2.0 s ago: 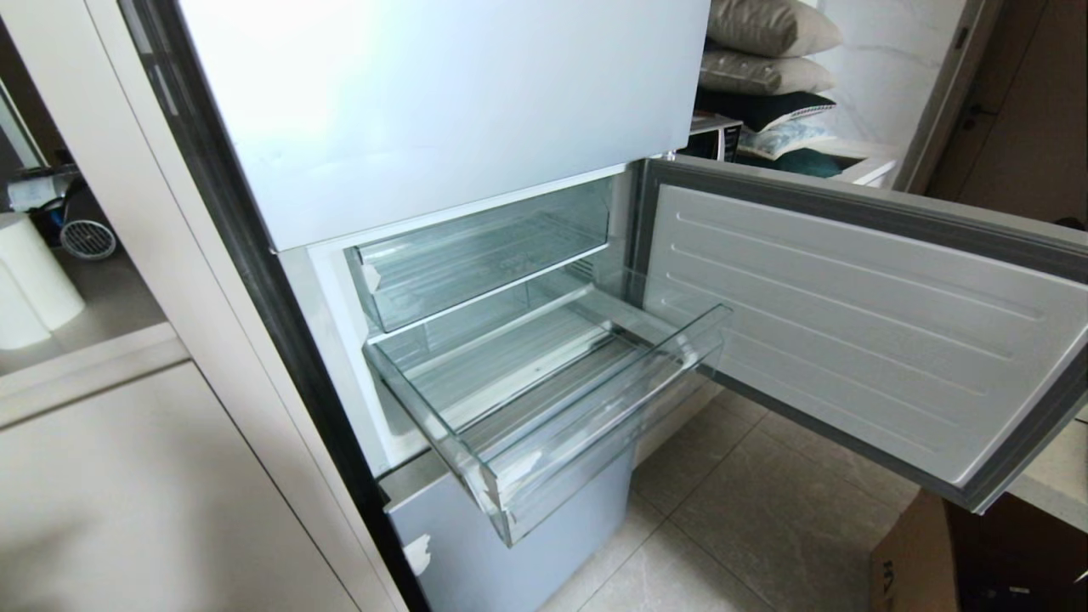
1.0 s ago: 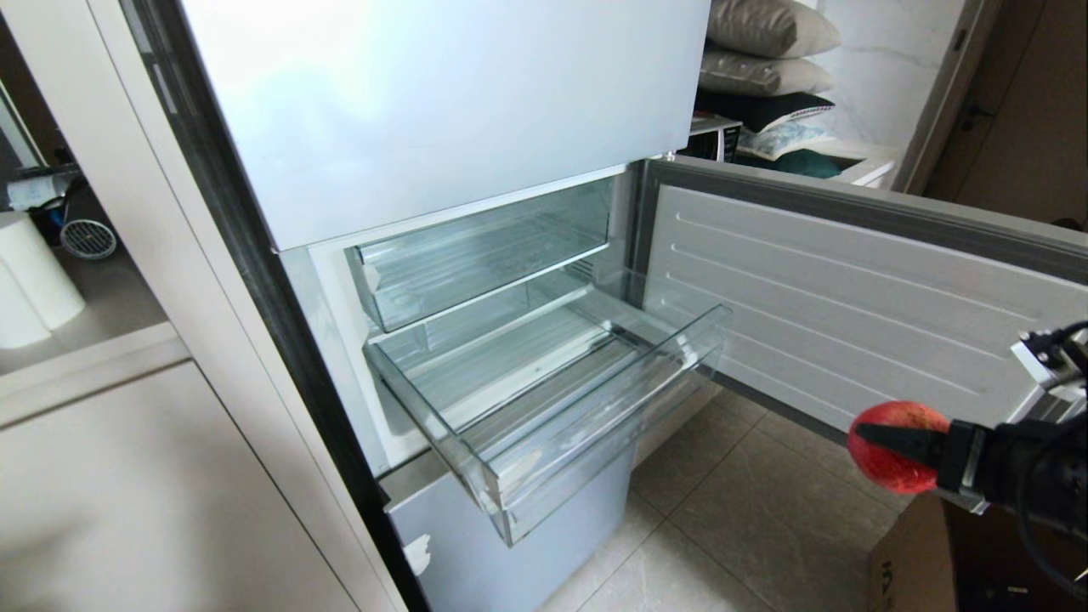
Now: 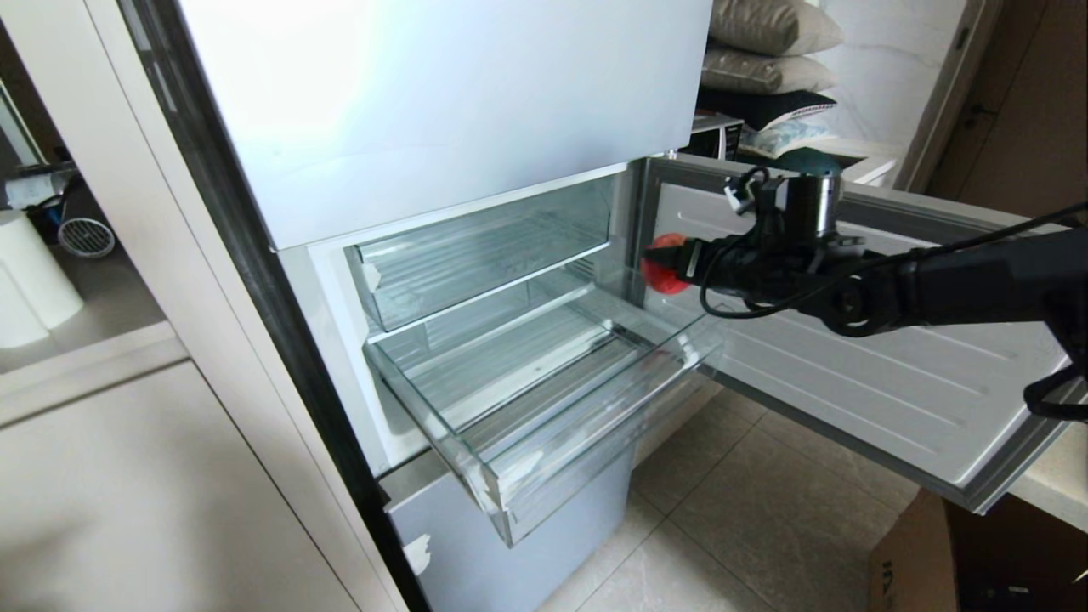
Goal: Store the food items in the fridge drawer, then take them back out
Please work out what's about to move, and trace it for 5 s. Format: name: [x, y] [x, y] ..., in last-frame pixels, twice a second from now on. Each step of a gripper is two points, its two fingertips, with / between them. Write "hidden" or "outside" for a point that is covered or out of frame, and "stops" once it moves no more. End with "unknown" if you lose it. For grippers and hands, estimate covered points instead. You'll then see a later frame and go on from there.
red apple: [670, 264] [649, 306] [627, 348] [599, 328] stops
robot's right gripper: [648, 249]/[685, 260] [622, 286]/[665, 291] [616, 282]/[664, 287] [628, 273]/[687, 279] [887, 372]/[921, 366] outside outside outside outside outside outside

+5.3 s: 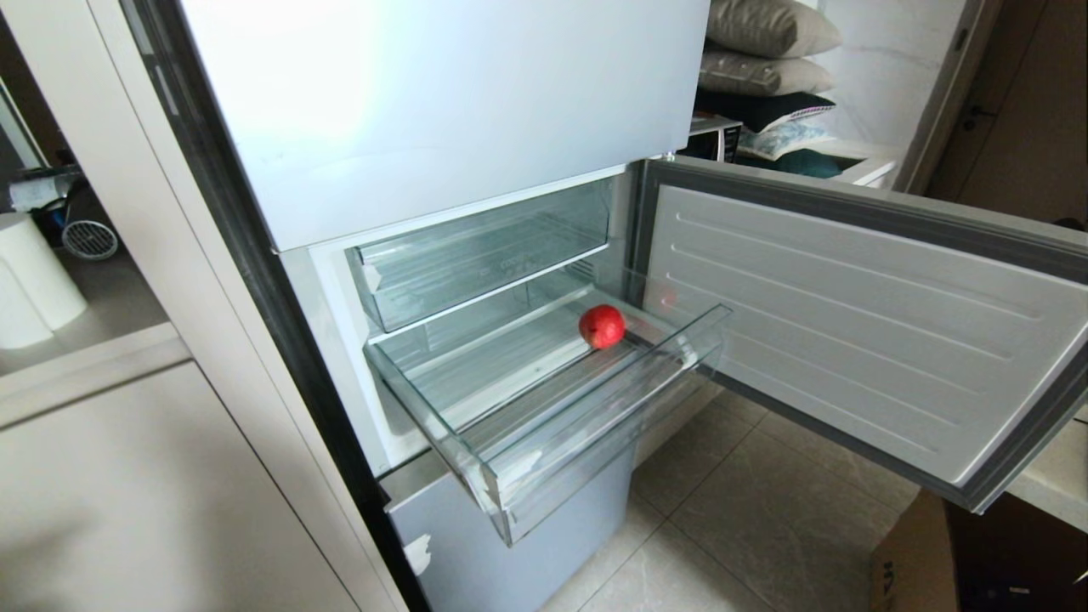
orange-red bell pepper: hidden hidden hidden hidden hidden hidden hidden [896, 417] [736, 299] [637, 283] [591, 298]
robot's right gripper: outside outside outside outside outside outside [1056, 506]/outside [845, 392]/[905, 402] [698, 281]/[742, 286] [608, 274]/[648, 274] [565, 291]/[604, 287]

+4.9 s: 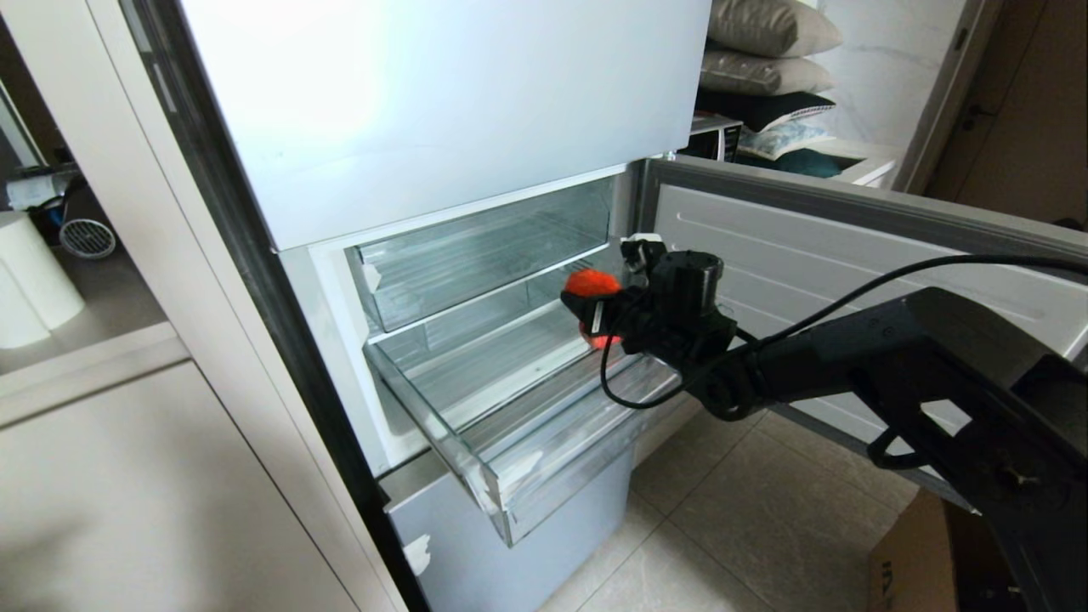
red apple: [602, 326] [602, 326] [602, 326] [602, 326] [602, 326] [602, 326] [602, 326] [602, 326] [586, 317] [545, 294] [523, 279]
orange-red bell pepper: [593, 296] [577, 314] [560, 331] [478, 385] [452, 393] [453, 394] [454, 394] [454, 394] [441, 381] [410, 349] [391, 328]
clear plastic fridge drawer: [546, 379] [546, 379] [546, 379] [546, 379] [546, 379] [546, 379] [546, 379] [546, 379] [531, 367] [497, 335] [479, 318]
robot's right gripper: [568, 289]/[607, 285] [553, 307]/[591, 303] [544, 306]/[590, 302] [550, 285]/[600, 284] [596, 291]/[603, 291] [686, 370]/[688, 370] [702, 446]/[704, 445] [644, 440]/[646, 440] [609, 421]/[610, 421] [563, 364]/[564, 364] [590, 416]/[592, 415]

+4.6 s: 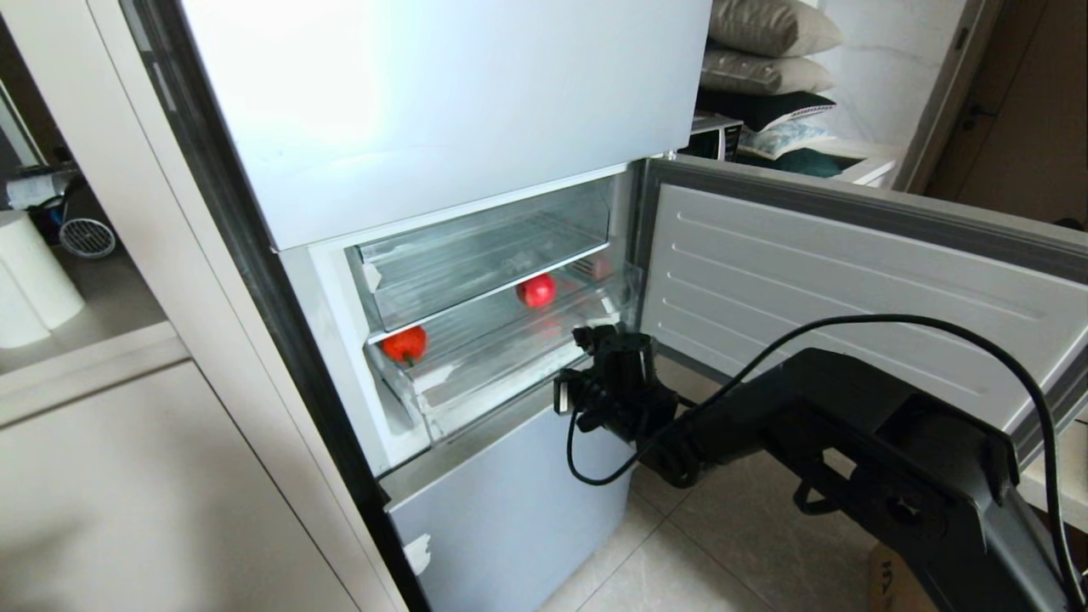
orange-red bell pepper: [403, 342] [389, 324] stops
robot's right gripper: [560, 367]/[561, 367] [608, 424]/[610, 424] [765, 466]/[767, 465] [1058, 506]/[1060, 505] outside outside outside outside outside outside outside

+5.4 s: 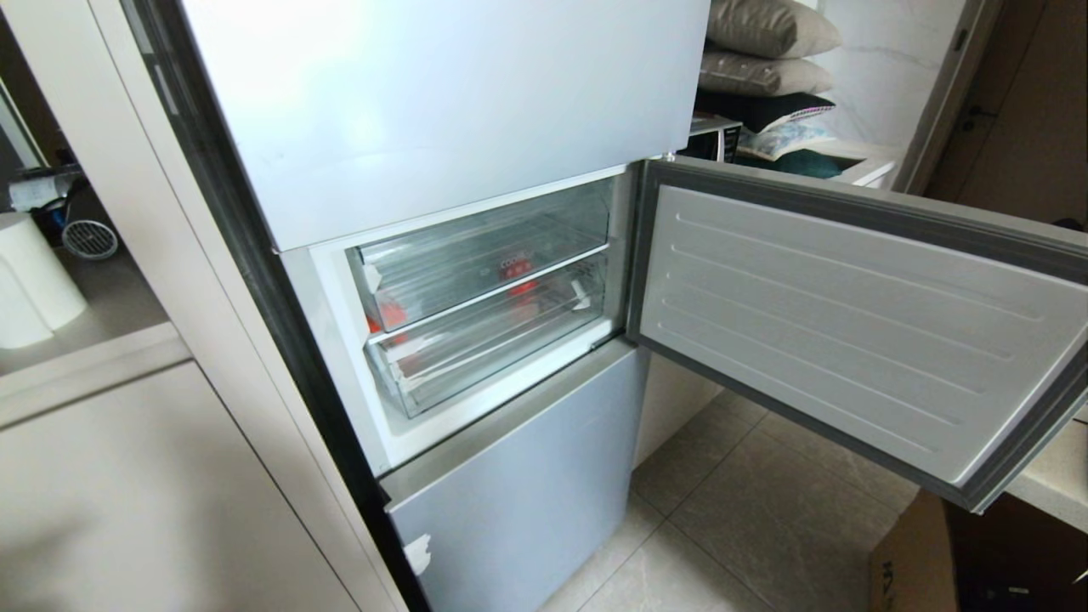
silver fridge door: [853, 316] [853, 316] [853, 317] [853, 319] [852, 331] [849, 344] [844, 353] [841, 359] [838, 364] [815, 373] [749, 391]
robot's right gripper: outside outside outside outside outside outside outside outside [1031, 376]/[1032, 378] [950, 371]/[951, 372] [845, 350]/[846, 351]

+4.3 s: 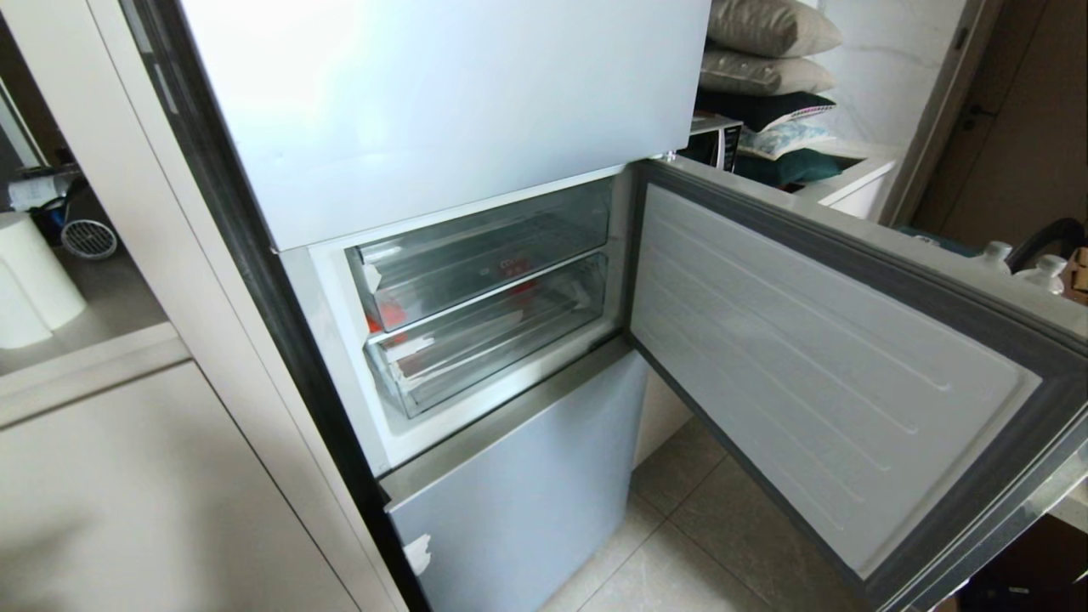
silver fridge door: [836, 367] [771, 385] [706, 402] [628, 383] [548, 359] [513, 334] [496, 313] stops
robot's right gripper: [982, 371]/[983, 372] [864, 357]/[865, 358] [808, 346]/[809, 347] [729, 333]/[730, 334] [586, 299]/[588, 299] [509, 272]/[510, 272] [579, 325]/[581, 325] [897, 400]/[899, 400] outside outside outside

